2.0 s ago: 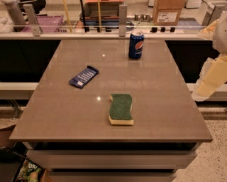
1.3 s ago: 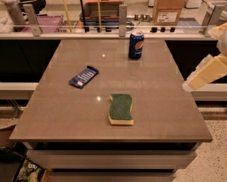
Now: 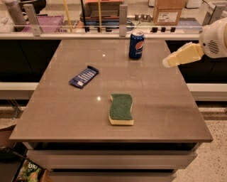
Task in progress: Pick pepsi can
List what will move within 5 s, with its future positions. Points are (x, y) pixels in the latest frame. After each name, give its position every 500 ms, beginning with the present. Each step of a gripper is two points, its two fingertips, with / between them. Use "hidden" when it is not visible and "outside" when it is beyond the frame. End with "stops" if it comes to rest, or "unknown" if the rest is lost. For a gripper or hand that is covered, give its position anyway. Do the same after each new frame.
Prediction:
robot gripper with yellow fingers: (165, 63)/(204, 28) (159, 59)/(196, 28) (152, 56)/(189, 27) (147, 52)/(182, 27) (143, 50)/(176, 28) (140, 51)/(171, 30) (140, 52)/(168, 31) (138, 50)/(164, 28) (136, 47)/(159, 25) (131, 47)/(153, 25) (129, 48)/(149, 29)

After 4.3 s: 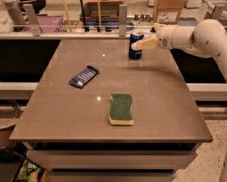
blue Pepsi can: (136, 45) (136, 45) (136, 45) (135, 45) (133, 46) (132, 46) (131, 46) (132, 45) (133, 41) (136, 35) (137, 31)
robot gripper with yellow fingers: (132, 47)/(155, 24) (130, 48)/(150, 28) (128, 49)/(147, 31) (126, 49)/(141, 33) (126, 46)/(134, 38) (125, 45)/(132, 38) (124, 45)/(131, 38) (125, 44)/(132, 37) (126, 41)/(134, 32) (129, 36)/(137, 26) (130, 31)/(138, 21)

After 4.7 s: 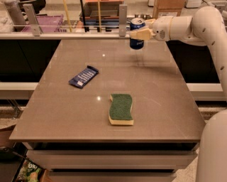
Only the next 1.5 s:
blue Pepsi can: (137, 34) (138, 29) (137, 23) (137, 18)
robot gripper with yellow fingers: (130, 34)/(138, 24) (130, 30)/(138, 19) (129, 24)/(137, 12) (128, 19)/(137, 7)

